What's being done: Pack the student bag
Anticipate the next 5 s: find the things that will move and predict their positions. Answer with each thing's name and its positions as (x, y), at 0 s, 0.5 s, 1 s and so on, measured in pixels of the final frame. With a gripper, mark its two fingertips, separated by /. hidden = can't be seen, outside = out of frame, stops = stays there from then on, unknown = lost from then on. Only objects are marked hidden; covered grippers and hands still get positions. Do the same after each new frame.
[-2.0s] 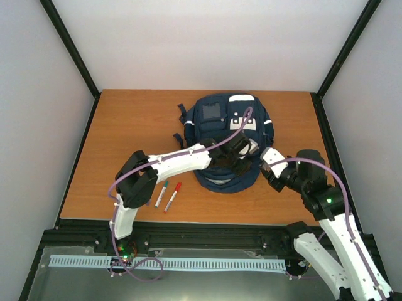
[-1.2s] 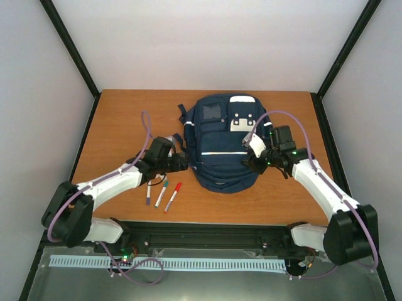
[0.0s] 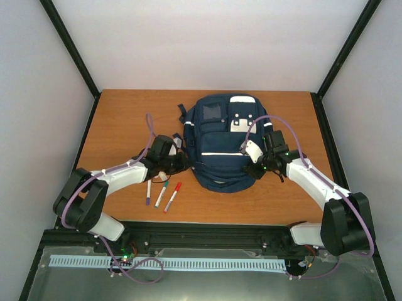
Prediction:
robot's left gripper: (191, 164)/(192, 164) (197, 169)/(197, 169) (214, 178)/(214, 178) (229, 179)/(229, 180) (239, 184)/(241, 185) (228, 170)/(240, 179) (195, 166)/(211, 172) (186, 167)/(203, 169) stops
robot's right gripper: (242, 170)/(248, 162) (242, 172)/(247, 165) (241, 173)/(246, 167) (242, 171)/(247, 166) (245, 169)/(251, 163) (247, 160)/(254, 154) (233, 180)/(239, 171) (229, 191)/(234, 178) (238, 189)/(242, 179) (239, 189)/(242, 182) (241, 189)/(243, 183)

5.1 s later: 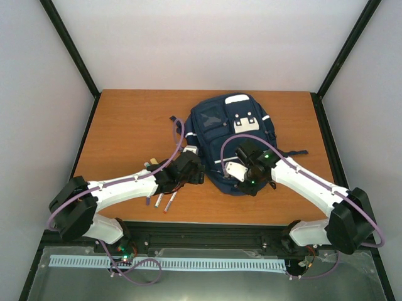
navy blue backpack: (231, 143) (231, 143) (231, 143) (232, 142) (233, 142) (233, 141) (227, 145) (223, 147) stops
robot's left gripper: (187, 167)/(204, 170) (187, 167)/(204, 170) (188, 169)/(205, 171) (199, 177)/(216, 178) (214, 180)/(228, 177) (223, 178)/(223, 178) (216, 178)/(216, 178) (193, 179)/(200, 177) (194, 175)/(206, 176) (213, 179)/(222, 182) (218, 181)/(227, 184)
robot's right gripper: (242, 190)/(244, 184) (242, 194)/(245, 187) (241, 190)/(242, 189) (247, 186)/(248, 184) (250, 187)/(251, 185) (254, 185)/(255, 183) (272, 178)/(272, 177) (273, 175)/(273, 175) (253, 193)/(255, 188) (246, 187)/(249, 179) (242, 187)/(245, 179)

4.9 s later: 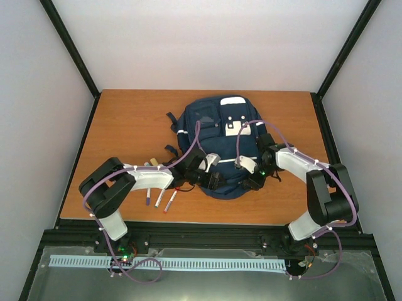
robot's left gripper: (217, 181)/(226, 184) (219, 180)/(227, 183) (222, 181)/(228, 185) (226, 184)/(228, 185) (227, 184)/(227, 184) (224, 182)/(224, 182) (218, 186)/(218, 186) (216, 191)/(217, 191) (217, 192)/(217, 192) (213, 191)/(217, 195) (201, 162)/(220, 171)
robot's right gripper: (242, 188)/(246, 179) (239, 184)/(240, 181) (240, 185)/(240, 185) (238, 188)/(239, 184) (236, 186)/(236, 186) (252, 180)/(252, 179) (270, 170)/(270, 170) (271, 162)/(271, 162) (268, 157)/(268, 156) (271, 149)/(275, 147) (275, 137)/(285, 131)

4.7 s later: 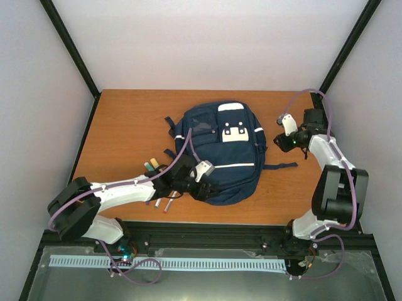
navy blue backpack: (221, 152) (221, 152) (221, 152) (222, 152) (231, 150) (245, 152) stops
robot's left gripper: (210, 186)/(218, 193) (191, 154)/(213, 161) (169, 146)/(192, 145) (162, 139)/(182, 133) (190, 128)/(207, 122) (211, 120)/(230, 120) (194, 107)/(216, 109) (165, 148)/(187, 152) (168, 172)/(187, 175) (166, 176)/(184, 179) (166, 173)/(184, 176)
robot's right gripper: (274, 142)/(281, 138) (275, 137)/(286, 130) (267, 152)/(279, 145) (262, 161)/(276, 152) (262, 162)/(279, 151) (265, 162)/(285, 151) (268, 158)/(290, 151) (269, 156)/(287, 149) (241, 174)/(248, 161) (230, 181)/(234, 165) (229, 179)/(234, 163)

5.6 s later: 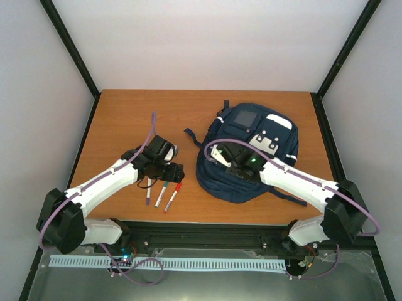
red-capped marker: (173, 197) (173, 197) (173, 197) (173, 197) (172, 197) (176, 193) (199, 176) (223, 165) (235, 158) (239, 151) hidden
robot's left gripper: (167, 174)/(184, 176) (172, 178)/(187, 181) (174, 190)/(185, 193) (168, 195)/(177, 197) (170, 198)/(174, 199) (171, 199)/(172, 199) (199, 178)/(200, 178) (231, 164)/(232, 164) (237, 160)/(238, 159) (240, 150)/(244, 145) (237, 161)/(246, 154)
robot's right gripper: (235, 157)/(236, 156) (250, 148)/(250, 148) (250, 151)/(250, 151) (250, 151)/(250, 151) (250, 152)/(250, 151) (250, 151)/(251, 151) (251, 151)/(251, 150) (244, 141)/(244, 141) stops

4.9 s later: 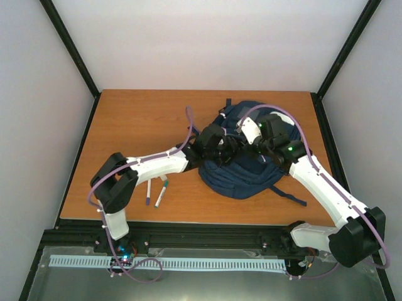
teal-capped marker: (161, 194) (161, 194) (161, 194) (161, 194) (161, 194) (161, 194) (161, 194) (161, 194) (163, 194) (166, 194) (203, 176)
robot's left gripper: (240, 157)/(247, 151) (207, 184)/(220, 178) (210, 185)/(223, 180) (212, 184)/(224, 180) (193, 173)/(208, 172) (161, 183)/(177, 181) (152, 189)/(166, 188) (157, 192)/(165, 192) (161, 193)/(166, 193) (166, 194)/(168, 194) (214, 174)/(215, 174)
robot's right gripper: (244, 139)/(244, 139) (244, 148)/(245, 148) (240, 156)/(247, 146) (240, 154)/(242, 153) (243, 147)/(244, 147) stops

